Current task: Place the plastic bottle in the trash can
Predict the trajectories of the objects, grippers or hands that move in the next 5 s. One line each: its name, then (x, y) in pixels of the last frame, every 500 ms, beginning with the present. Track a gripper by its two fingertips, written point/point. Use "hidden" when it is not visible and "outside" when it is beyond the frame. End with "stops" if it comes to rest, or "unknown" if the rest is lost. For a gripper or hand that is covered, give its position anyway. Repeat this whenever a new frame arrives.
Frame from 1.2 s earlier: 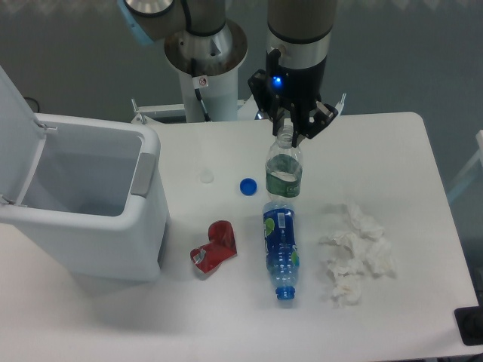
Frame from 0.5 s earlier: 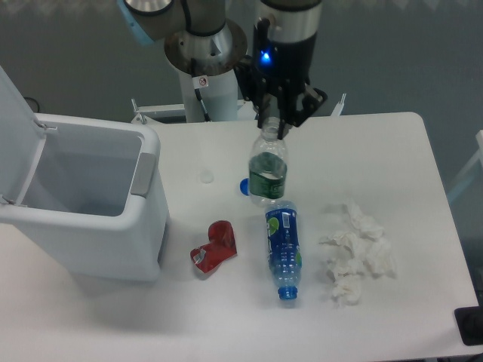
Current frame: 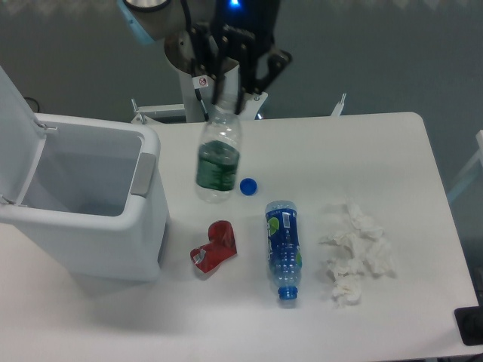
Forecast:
clear bottle with green label: (219, 155) (164, 134) (113, 131) (101, 141) (95, 157) (95, 177) (94, 190) hidden hidden hidden hidden
gripper: (225, 104)/(225, 104) (177, 75)/(177, 75) (133, 79)/(133, 79) (113, 90)/(113, 90) (108, 121)/(108, 121) (106, 152)/(105, 151) (118, 171)/(86, 145) (123, 170)/(82, 137) (220, 151)/(175, 126) (271, 147)/(235, 119) (303, 185)/(266, 159)

